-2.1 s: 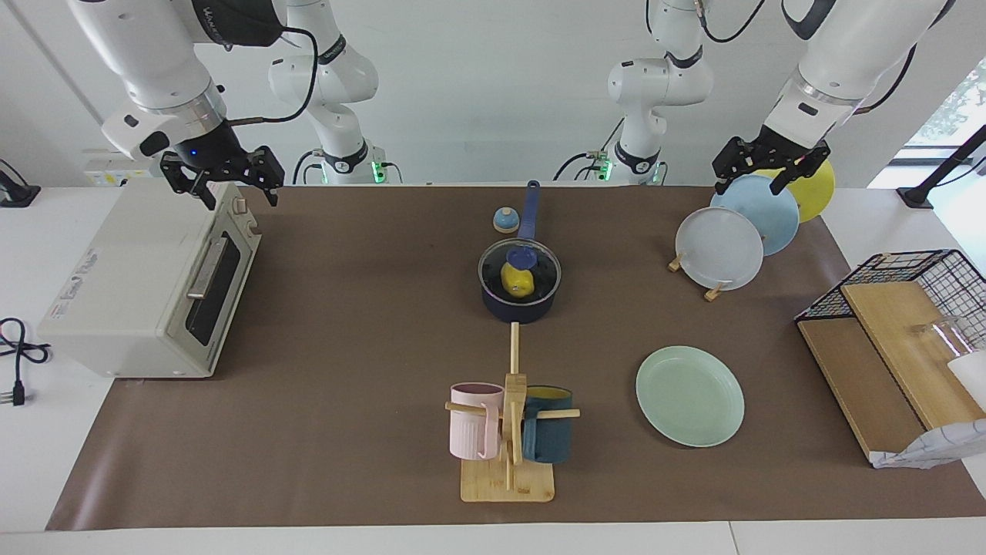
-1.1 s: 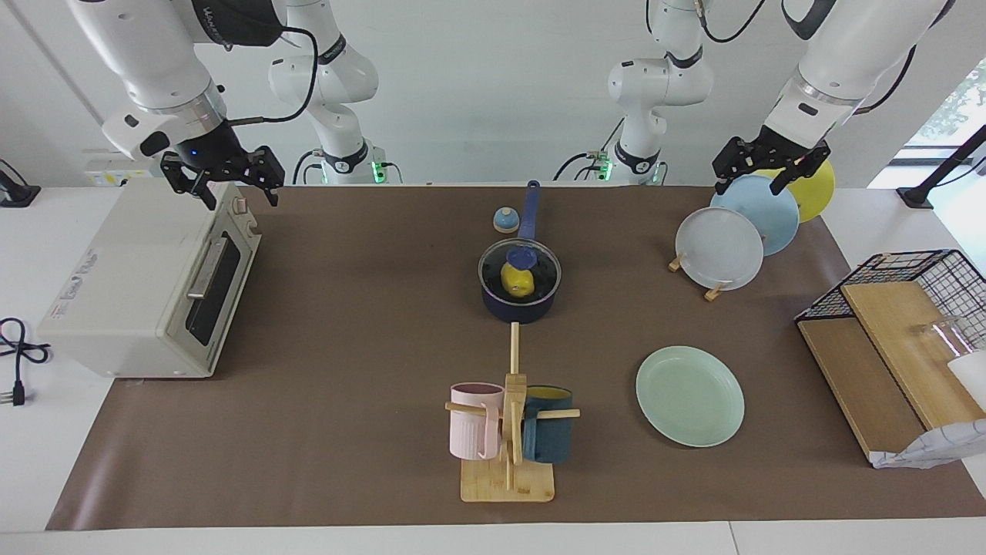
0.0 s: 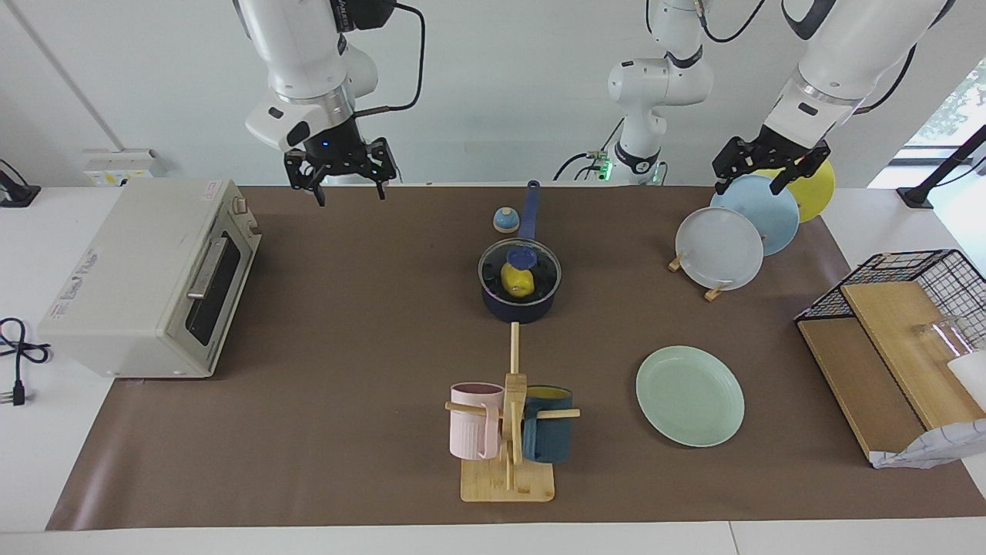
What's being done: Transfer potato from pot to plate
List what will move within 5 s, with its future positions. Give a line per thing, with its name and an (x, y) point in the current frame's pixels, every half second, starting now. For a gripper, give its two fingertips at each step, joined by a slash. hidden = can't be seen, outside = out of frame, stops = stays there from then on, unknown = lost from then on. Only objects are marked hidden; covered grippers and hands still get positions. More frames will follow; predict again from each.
glass lid with blue knob: (519, 271) (519, 271) (519, 271) (519, 271) (519, 271) (519, 271) (519, 271) (519, 271) (518, 271) (503, 273) (419, 299)
robot's left gripper: (723, 191)/(774, 190) (723, 191)/(774, 190) (723, 191)/(774, 190) (723, 191)/(774, 190) (723, 191)/(774, 190) (723, 191)/(774, 190) (723, 191)/(774, 190) (723, 191)/(775, 190) (723, 191)/(774, 190) (722, 192)/(774, 191) (663, 210)/(714, 209)
robot's right gripper: (330, 202)/(385, 196) (433, 219)/(484, 218) (498, 239)/(544, 236) (498, 253)/(540, 250) (497, 259)/(539, 255) (498, 259)/(539, 256) (500, 259)/(539, 255) (504, 261)/(538, 257) (507, 261)/(536, 258) (491, 259)/(522, 256) (399, 287)/(433, 281)

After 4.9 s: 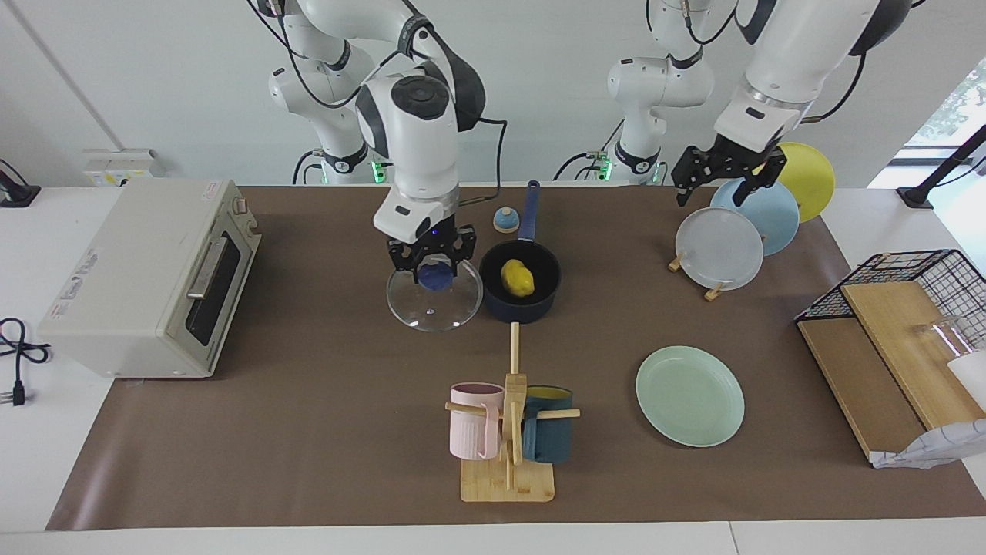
glass lid with blue knob: (434, 294) (364, 318) (329, 333) (319, 340) (314, 344) stops
yellow potato: (518, 279) (518, 279) (518, 279) (519, 280) (521, 282) (521, 282) (537, 282) (578, 282) (620, 282) (672, 346) (695, 396)
robot's left gripper: (683, 203)/(735, 202) (563, 263)/(608, 257) (522, 288)/(562, 279) (514, 289)/(553, 278) (507, 291)/(545, 280) (503, 287)/(540, 276) (510, 287)/(532, 280) (513, 283)/(536, 276) (595, 273)/(622, 267) (703, 354)/(733, 352) (687, 398)/(714, 398)
robot's right gripper: (415, 281)/(449, 275) (338, 308)/(372, 299) (311, 324)/(344, 314) (297, 329)/(330, 320) (292, 337)/(324, 328) (294, 341)/(325, 332) (291, 342)/(322, 333) (284, 342)/(328, 330) (273, 317)/(321, 303) (253, 280)/(307, 270) (244, 227)/(299, 219)

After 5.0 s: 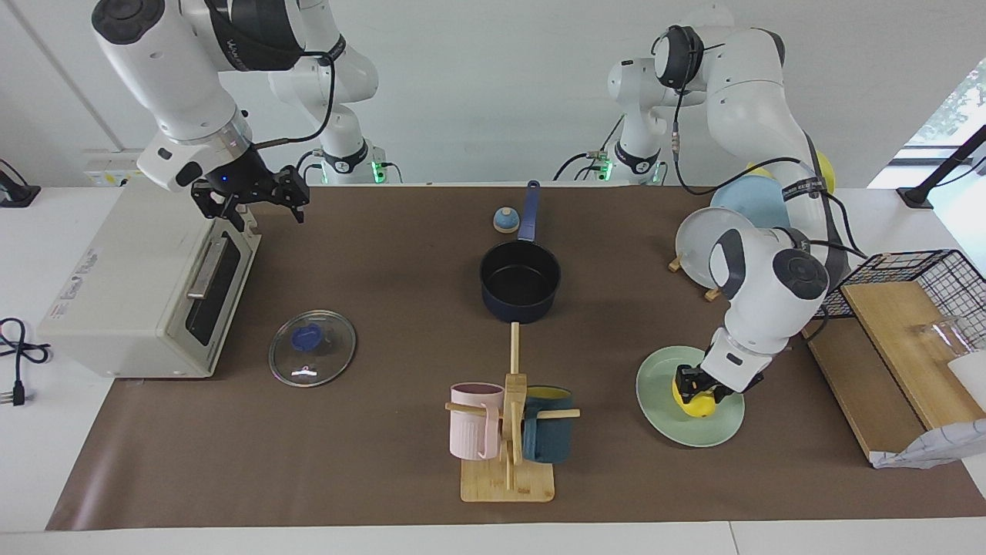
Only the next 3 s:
robot's left gripper: (688, 398)/(715, 398) (684, 394)/(712, 393) (707, 373)/(755, 370) (744, 253)/(796, 250) (728, 200)/(778, 197) stops
robot's right gripper: (244, 228)/(299, 220) (239, 227)/(294, 220) (230, 228)/(285, 222) (228, 225)/(283, 220) (232, 221)/(287, 215) (219, 222)/(274, 218) (212, 227)/(267, 224)

